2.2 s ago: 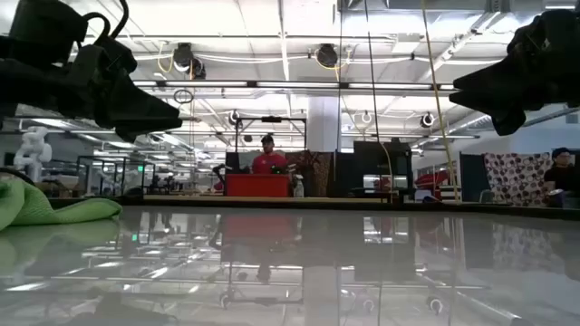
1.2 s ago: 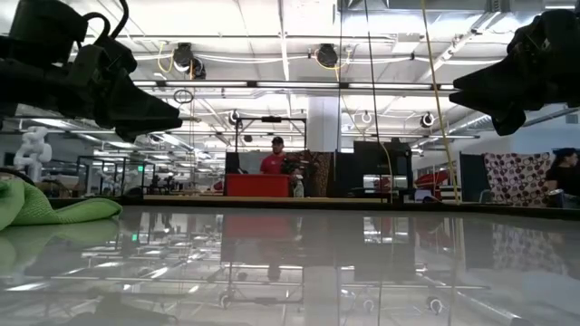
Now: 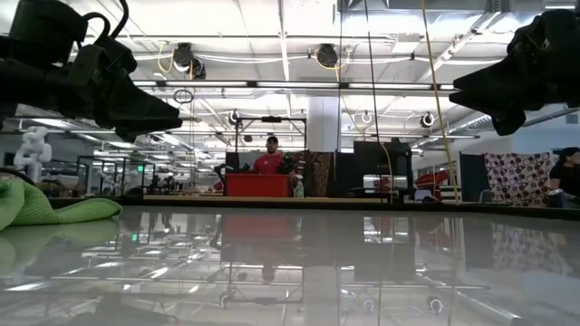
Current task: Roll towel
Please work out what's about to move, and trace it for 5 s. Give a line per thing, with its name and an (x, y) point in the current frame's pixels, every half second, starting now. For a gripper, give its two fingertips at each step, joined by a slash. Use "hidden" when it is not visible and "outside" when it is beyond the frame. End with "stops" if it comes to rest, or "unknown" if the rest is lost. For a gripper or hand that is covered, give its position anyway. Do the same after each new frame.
green towel: (32, 205) (32, 205) (32, 205) (32, 205) (32, 205) (32, 205) (32, 205) (32, 205) (34, 205) (38, 203) (92, 180)
robot's left gripper: (181, 124)/(178, 115) (181, 124)/(178, 115) (181, 124)/(178, 115) (181, 124)/(178, 115) (182, 121)/(178, 115) (184, 120)/(177, 113) (92, 119)/(60, 96) (30, 169)/outside (15, 222)/outside outside (173, 117)/(172, 117)

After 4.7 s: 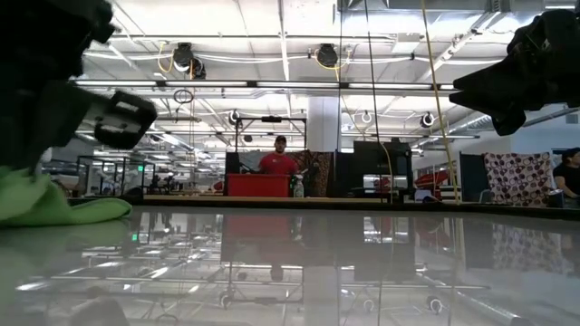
green towel: (40, 202) (127, 165) (228, 153) (288, 148) (293, 161) (312, 169) (330, 165) (332, 167) (333, 171) (336, 175) (337, 177)
robot's left gripper: (29, 181)/(27, 181) (234, 75)/(233, 75) outside (302, 10)/(302, 10) (307, 46)/(307, 45) (334, 98)/(334, 98) (344, 77)/(344, 77) (344, 76)/(344, 76) (340, 86)/(340, 86) (341, 81)/(341, 81) (338, 84)/(339, 86)
robot's right gripper: (453, 86)/(449, 98) (453, 86)/(449, 98) (453, 86)/(449, 98) (452, 75)/(448, 89) (453, 49)/(448, 65) (445, 61)/(438, 75) (417, 48)/(411, 62) (367, 67)/(365, 77) (369, 89)/(369, 90) (372, 96)/(372, 96) (372, 96)/(372, 96)

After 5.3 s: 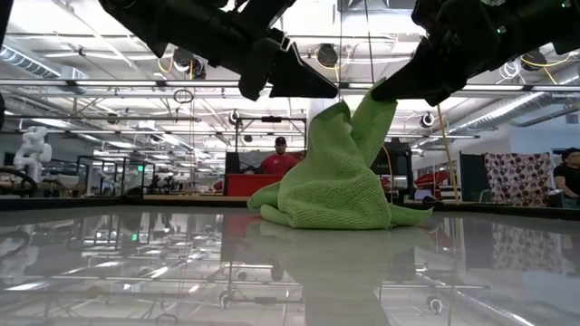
green towel: (337, 177) (337, 177) (339, 180) (339, 171) (333, 120) (330, 84) (328, 131) (331, 174) (308, 201) (316, 208) (325, 214)
robot's left gripper: (334, 87)/(335, 91) (331, 107)/(331, 109) (343, 125)/(343, 126) (339, 105)/(339, 105) outside outside outside (242, 84)/(242, 84) (225, 121)/(224, 123) (248, 112)/(244, 112) (289, 171)/(284, 171)
robot's right gripper: (372, 96)/(372, 96) (372, 96)/(372, 96) (371, 94)/(371, 94) (376, 100)/(376, 100) (401, 35)/(401, 35) outside (431, 49)/(431, 50) (429, 98)/(437, 103) (435, 116)/(438, 119) (452, 170)/(452, 168) (442, 191)/(441, 190)

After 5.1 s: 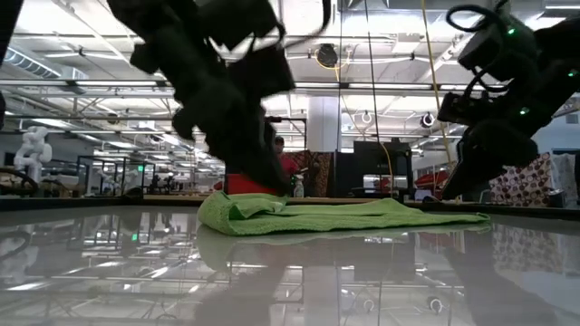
green towel: (326, 216) (314, 215) (303, 214) (299, 214) (299, 214) (299, 214) (300, 214) (302, 214) stops
robot's left gripper: (289, 189)/(284, 191) (261, 212)/(254, 216) (211, 219)/(201, 224) (218, 189)/(211, 193) (272, 164)/(274, 170) (270, 192)/(276, 198) (269, 197)/(269, 198) (270, 198)/(270, 198) (275, 186)/(275, 186) (274, 186)/(277, 190) (274, 173)/(279, 177)
robot's right gripper: (442, 198)/(442, 197) (446, 232)/(445, 231) (455, 235)/(455, 235) (458, 237)/(458, 237) (464, 236)/(464, 236) (461, 234)/(461, 235) (457, 229)/(457, 229) (443, 203)/(436, 197) (429, 214)/(419, 204) (422, 222)/(416, 216) (421, 218)/(420, 217)

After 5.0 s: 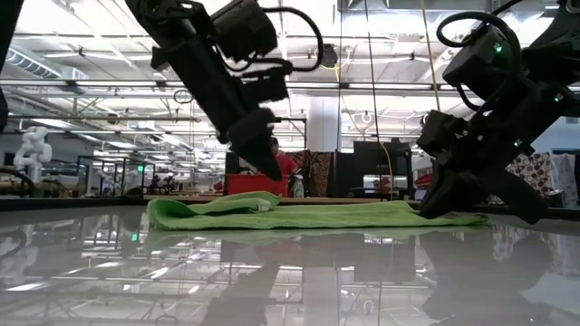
green towel: (306, 214) (306, 214) (309, 214) (312, 212) (316, 211) (325, 215) (331, 217) stops
robot's left gripper: (274, 173)/(279, 177) (280, 181)/(287, 183) (273, 203)/(275, 204) (281, 181)/(281, 181) (269, 179)/(272, 180) (262, 212)/(268, 216) stops
robot's right gripper: (421, 218)/(420, 217) (420, 217)/(420, 217) (420, 217)/(420, 217) (421, 210)/(420, 210) (416, 168)/(416, 168) (466, 195)/(462, 195) (466, 194)/(456, 193) (472, 222)/(456, 217) (464, 216)/(457, 215) (455, 192)/(452, 192) (457, 186)/(450, 186)

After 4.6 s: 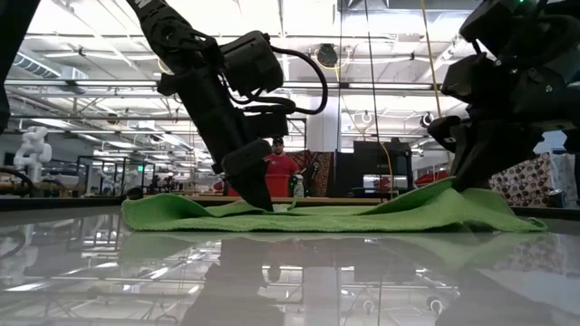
robot's left gripper: (262, 213)/(267, 217) (262, 213)/(267, 217) (262, 213)/(267, 217) (262, 213)/(267, 217) (262, 213)/(267, 217) (262, 205)/(267, 208) (285, 182)/(295, 185) (285, 202)/(295, 210) (297, 178)/(297, 179) (288, 190)/(291, 192) (290, 194)/(296, 196)
robot's right gripper: (455, 188)/(452, 188) (458, 186)/(450, 186) (471, 193)/(457, 192) (470, 218)/(454, 215) (462, 215)/(459, 214) (461, 215)/(461, 215) (456, 214)/(456, 214) (450, 211)/(450, 211) (450, 211)/(450, 211) (447, 205)/(447, 205) (448, 205)/(448, 205)

